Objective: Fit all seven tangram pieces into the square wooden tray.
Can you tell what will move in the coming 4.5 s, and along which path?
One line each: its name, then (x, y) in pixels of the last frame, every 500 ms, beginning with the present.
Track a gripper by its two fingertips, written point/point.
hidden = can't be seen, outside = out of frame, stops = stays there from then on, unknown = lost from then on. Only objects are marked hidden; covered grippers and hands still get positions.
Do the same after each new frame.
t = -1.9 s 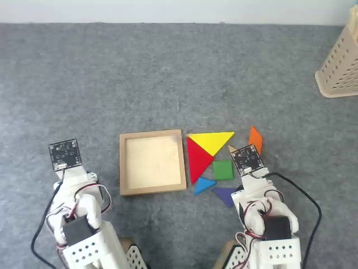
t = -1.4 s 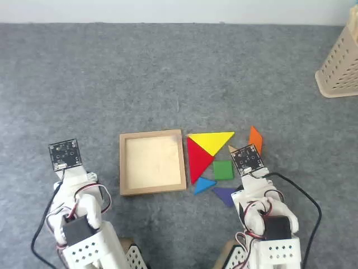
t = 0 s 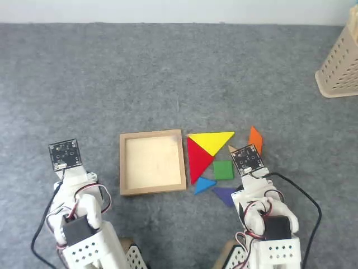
right gripper: (248, 192)/(252, 191) (248, 192)/(252, 191) (248, 192)/(252, 191) (248, 192)/(252, 191) (248, 192)/(252, 191) (248, 192)/(252, 191) (248, 192)/(252, 191) (248, 192)/(252, 191) (252, 192)/(256, 190) (262, 190)/(267, 188)

